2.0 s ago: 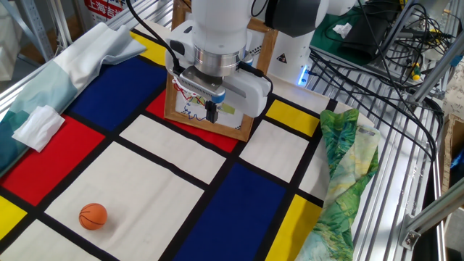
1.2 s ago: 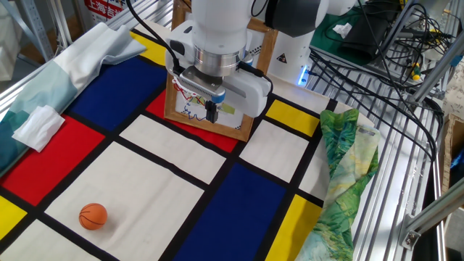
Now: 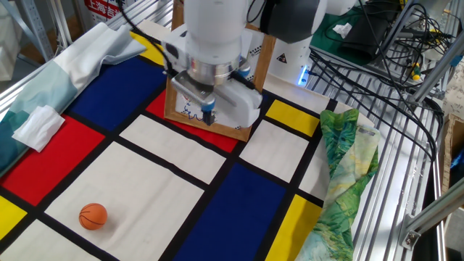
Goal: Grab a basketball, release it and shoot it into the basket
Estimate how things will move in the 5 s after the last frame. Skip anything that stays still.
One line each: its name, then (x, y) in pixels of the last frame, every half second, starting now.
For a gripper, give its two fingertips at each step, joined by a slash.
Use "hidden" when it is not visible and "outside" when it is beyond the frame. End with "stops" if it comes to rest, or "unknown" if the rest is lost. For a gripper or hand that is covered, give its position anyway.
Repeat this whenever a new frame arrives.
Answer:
gripper: (208, 121)/(208, 121) (190, 131)/(190, 131) (168, 140)/(168, 140) (136, 148)/(136, 148) (131, 149)/(131, 149) (131, 149)/(131, 149) (131, 148)/(131, 148) (131, 149)/(131, 149) (118, 163)/(118, 163) (103, 181)/(103, 181) (90, 197)/(90, 197)

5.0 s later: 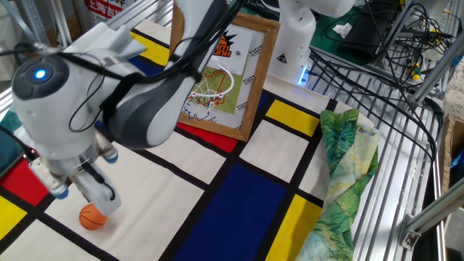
gripper: (90, 197)/(90, 197) (88, 202)/(88, 202) (86, 206)/(86, 206) (82, 207)/(82, 207) (83, 207)/(83, 207) (85, 207)/(85, 207) (84, 208)/(84, 208) (84, 208)/(84, 208) (84, 208)/(84, 208) (67, 203)/(86, 230) (84, 196)/(103, 223)

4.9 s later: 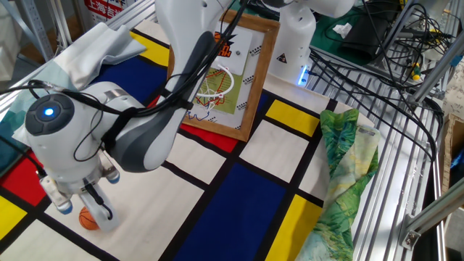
small orange basketball: (93, 216) (93, 216) (93, 216) (93, 216) (93, 216) (93, 217) (93, 217) (93, 216) (93, 206) (99, 192) (105, 178)
gripper: (85, 196)/(103, 223) (86, 199)/(105, 225) (81, 203)/(100, 229) (83, 205)/(102, 231) (83, 206)/(102, 232) (83, 206)/(102, 232) (83, 206)/(102, 232) (87, 211)/(98, 226) (86, 200)/(98, 216) (92, 187)/(103, 203) (100, 172)/(111, 187)

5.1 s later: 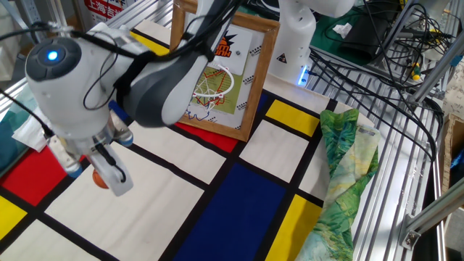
small orange basketball: (107, 175) (107, 173) (108, 173) (108, 173) (108, 173) (107, 172) (111, 165) (119, 137) (133, 112) (154, 102) (163, 98)
gripper: (101, 169)/(112, 185) (102, 165)/(114, 181) (102, 165)/(114, 180) (102, 164)/(114, 180) (102, 164)/(114, 180) (102, 164)/(113, 180) (105, 158)/(117, 173) (112, 130)/(126, 144) (125, 108)/(140, 121) (146, 96)/(160, 110) (157, 92)/(171, 106)

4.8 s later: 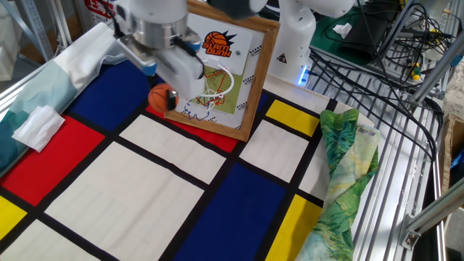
small orange basketball: (162, 98) (164, 97) (165, 96) (170, 90) (180, 78) (191, 71) (199, 69) (201, 70) (188, 116) hidden hidden
gripper: (155, 93)/(168, 107) (157, 92)/(171, 106) (157, 92)/(171, 106) (157, 92)/(173, 104) (169, 79)/(184, 91) (181, 66)/(196, 77) (192, 64)/(206, 75) (193, 67)/(207, 78) (193, 67)/(207, 78) (193, 67)/(207, 78) (188, 63)/(212, 81)

